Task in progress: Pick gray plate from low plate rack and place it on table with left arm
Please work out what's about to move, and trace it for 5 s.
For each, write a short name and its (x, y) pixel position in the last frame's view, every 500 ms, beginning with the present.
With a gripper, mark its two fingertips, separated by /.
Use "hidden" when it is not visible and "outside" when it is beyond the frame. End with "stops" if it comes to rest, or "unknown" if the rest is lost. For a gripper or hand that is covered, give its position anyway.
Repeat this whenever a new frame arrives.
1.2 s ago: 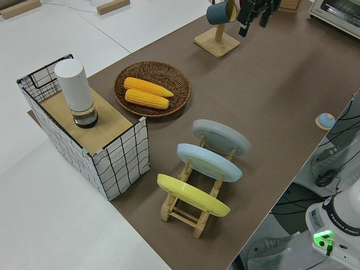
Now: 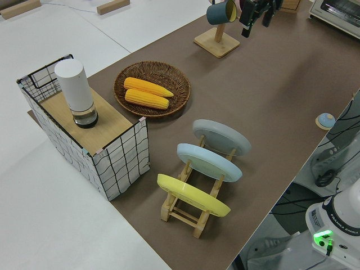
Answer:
gray plate: (222, 138) (222, 138) (222, 138) (222, 138) (222, 138) (222, 138) (222, 138) (223, 137) (225, 135) (236, 121) (246, 107)
black robot gripper: (245, 36)/(265, 25) (230, 54)/(252, 42) (215, 72)/(240, 58) (202, 89)/(229, 74) (199, 106)/(224, 91) (199, 122)/(223, 107) (201, 134)/(222, 119) (207, 133)/(218, 124) (214, 129)/(216, 127) (225, 113)/(228, 110) (236, 97)/(239, 94)

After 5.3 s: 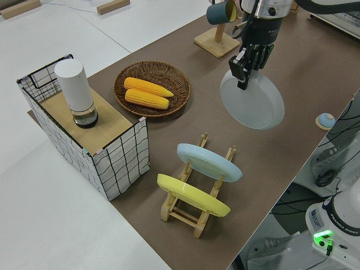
gray plate: (252, 99) (271, 84) (283, 74) hidden hidden hidden hidden hidden hidden hidden (253, 130)
black robot gripper: (242, 88)/(245, 86) (260, 75)/(263, 72) (267, 75)/(270, 72) (257, 96)/(259, 93) (247, 116)/(248, 113) (240, 129)/(241, 125) (237, 133)/(240, 127) (232, 135)/(243, 115) (235, 103)/(250, 84) (239, 69)/(258, 52) (242, 44)/(263, 28)

